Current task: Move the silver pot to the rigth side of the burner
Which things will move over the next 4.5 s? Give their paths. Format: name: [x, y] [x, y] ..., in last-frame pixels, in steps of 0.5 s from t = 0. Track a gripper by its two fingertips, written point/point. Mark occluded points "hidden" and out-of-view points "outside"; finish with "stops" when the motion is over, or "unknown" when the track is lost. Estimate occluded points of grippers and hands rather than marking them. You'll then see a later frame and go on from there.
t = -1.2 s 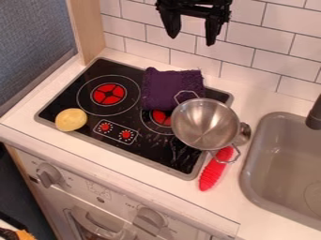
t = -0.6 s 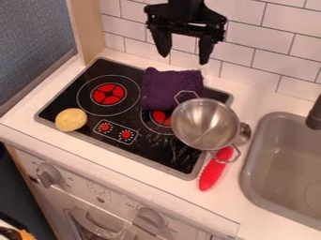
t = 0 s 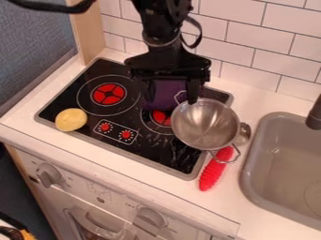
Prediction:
silver pot: [206, 125] [206, 125] [206, 125] [206, 118] [204, 107] [192, 93] [144, 67] [114, 62] [95, 71] [93, 73]
spoon with red handle: [224, 157] [224, 157] [224, 157] [223, 161] [222, 167] [222, 172] stops
black robot gripper: [149, 101]/[192, 104] [154, 121]/[193, 123] [164, 130]/[192, 132] [170, 123]/[186, 126] [168, 110]/[181, 111] [157, 95]/[168, 94] [113, 74]/[123, 70] [85, 71]/[95, 65] [69, 81]/[78, 74] [65, 87]/[82, 82]

